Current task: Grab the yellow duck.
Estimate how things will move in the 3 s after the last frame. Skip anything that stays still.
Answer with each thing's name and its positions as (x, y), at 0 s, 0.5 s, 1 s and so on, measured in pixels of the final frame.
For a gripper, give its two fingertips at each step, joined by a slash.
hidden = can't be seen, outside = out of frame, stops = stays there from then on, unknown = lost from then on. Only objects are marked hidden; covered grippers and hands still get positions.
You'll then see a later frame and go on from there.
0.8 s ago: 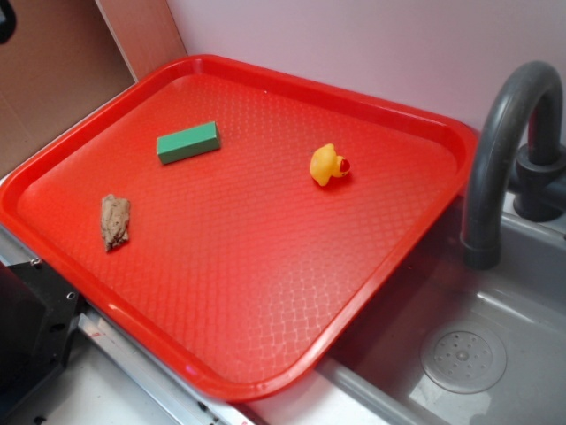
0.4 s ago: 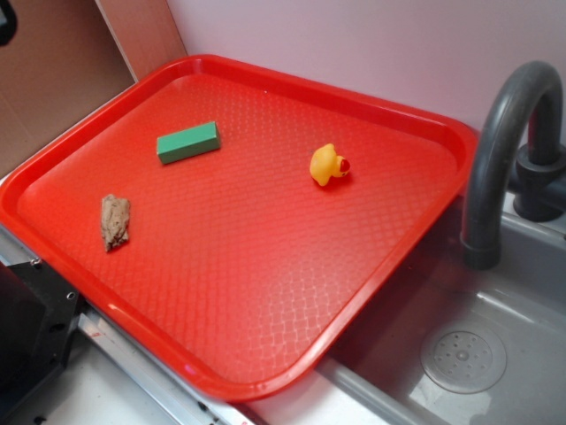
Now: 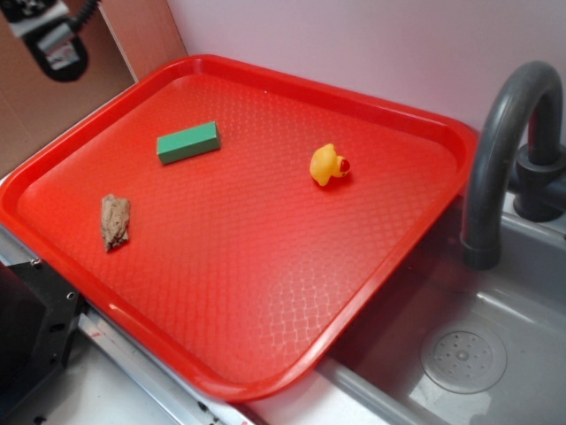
yellow rubber duck: (328, 165) (328, 165) (328, 165) (328, 165) (328, 165) (325, 166) (285, 125)
robot's right gripper: (50, 29)/(75, 60) (213, 81)/(226, 125) (283, 118)/(296, 155) (327, 134)/(340, 171) (328, 152)/(342, 193) (334, 162)/(346, 193) (303, 139)/(318, 166)

